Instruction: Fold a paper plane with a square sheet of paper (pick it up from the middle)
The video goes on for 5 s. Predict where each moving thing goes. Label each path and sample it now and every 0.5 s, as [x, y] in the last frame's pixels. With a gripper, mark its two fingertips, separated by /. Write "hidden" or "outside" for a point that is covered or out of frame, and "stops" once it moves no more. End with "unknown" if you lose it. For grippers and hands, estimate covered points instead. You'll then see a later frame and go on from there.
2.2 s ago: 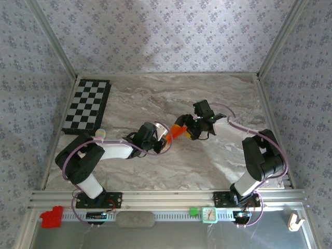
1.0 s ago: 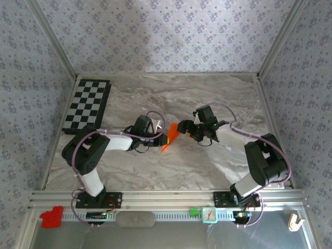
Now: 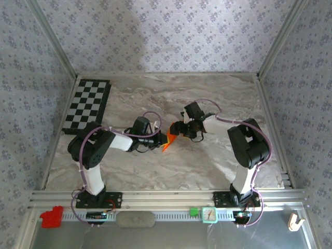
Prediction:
robot's left gripper: [169, 142]/[169, 142] [169, 142]/[169, 142] [168, 143]/[170, 142] [165, 143]/[168, 141] [163, 145]/[167, 143] [163, 146]/[167, 145] [163, 146]/[165, 146] [163, 146]/[165, 146] [160, 146]/[164, 145] [165, 141]/[167, 140] [168, 144]/[169, 143]

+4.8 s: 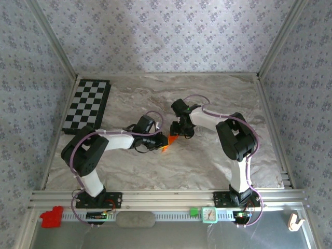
robot's right gripper: [175, 135]/[183, 136] [175, 135]/[183, 136] [175, 135]/[184, 136] [175, 136]/[184, 136] [175, 136]/[184, 137] [175, 136]/[184, 137] [176, 137]/[184, 137] [174, 135]/[183, 135] [178, 132]/[186, 134] [171, 137]/[173, 137] [170, 138]/[171, 138]

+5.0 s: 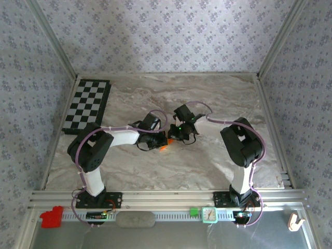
robot's left gripper: [167, 145]/[167, 145] [167, 145]/[167, 144] [167, 144]/[168, 144] [166, 147]/[166, 146] [161, 152]/[162, 152] [160, 144]/[160, 144] [163, 145]/[163, 145] [164, 147]/[164, 147] [164, 147]/[164, 147] [164, 147]/[164, 147] [169, 140]/[170, 140]
robot's right gripper: [170, 138]/[171, 138] [171, 139]/[172, 139] [171, 139]/[173, 139] [172, 139]/[173, 139] [172, 139]/[173, 139] [169, 140]/[171, 140] [167, 141]/[169, 142] [170, 138]/[171, 138] [175, 131]/[176, 131] [178, 134]/[179, 134] [177, 133]/[178, 134]

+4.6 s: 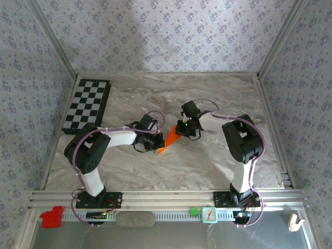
robot's left gripper: [164, 147]/[164, 147] [169, 140]/[170, 139] [167, 141]/[168, 141] [167, 141]/[168, 141] [167, 141]/[167, 141] [167, 141]/[167, 141] [169, 140]/[171, 139] [171, 142]/[171, 142] [166, 147]/[167, 147] [152, 139]/[157, 138] [121, 130]/[135, 124]
robot's right gripper: [177, 134]/[178, 134] [177, 133]/[178, 134] [175, 132]/[176, 133] [172, 138]/[173, 138] [186, 127]/[187, 127] [181, 127]/[182, 127] [175, 135]/[176, 135] [175, 135]/[176, 135] [175, 135]/[176, 135] [172, 127]/[177, 128] [167, 128]/[179, 129]

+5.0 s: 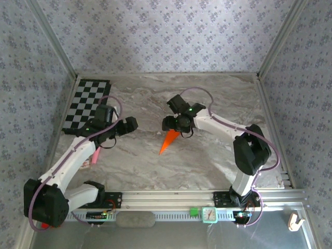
orange folded paper plane: [172, 136] [171, 137] [170, 137] [171, 138] [172, 137] [159, 124] [148, 128] [157, 136] [159, 139] stops
robot's left gripper: [120, 130]/[135, 124] [112, 129]/[128, 123] [111, 130]/[127, 124] [111, 131]/[127, 124] [111, 130]/[126, 123] [109, 132]/[122, 121] [118, 134]/[129, 122] [136, 141]/[146, 132] [149, 142]/[155, 138] [152, 139]/[153, 139] [153, 138]/[154, 138]
robot's right gripper: [167, 128]/[179, 129] [166, 131]/[179, 133] [171, 133]/[179, 135] [174, 135]/[179, 136] [179, 131]/[179, 131] [160, 117]/[160, 117] [155, 125]/[155, 125] [164, 134]/[164, 134] [166, 136]/[166, 136] [165, 135]/[167, 136] [165, 134]/[167, 135]

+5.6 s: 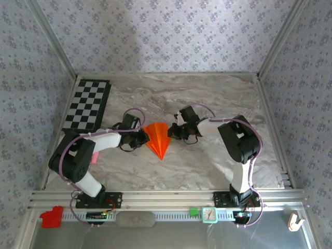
orange folded paper plane: [157, 139] [160, 139] [160, 139] [161, 139] [161, 139] [162, 139] [162, 136] [162, 125] [164, 113] [166, 113] [167, 113]
robot's left gripper: [147, 142]/[149, 140] [145, 138]/[149, 134] [153, 142]/[159, 139] [154, 144]/[161, 142] [158, 146]/[165, 143] [159, 145]/[166, 144] [160, 144]/[162, 144] [161, 127]/[161, 127] [163, 115]/[164, 115] [162, 118]/[165, 118] [161, 118]/[167, 118]
robot's right gripper: [168, 136]/[168, 136] [168, 135]/[168, 135] [167, 135]/[167, 135] [167, 135]/[167, 135] [167, 135]/[167, 135] [167, 135]/[167, 135] [166, 134]/[169, 135] [182, 124]/[194, 127] [190, 127]/[202, 132] stops

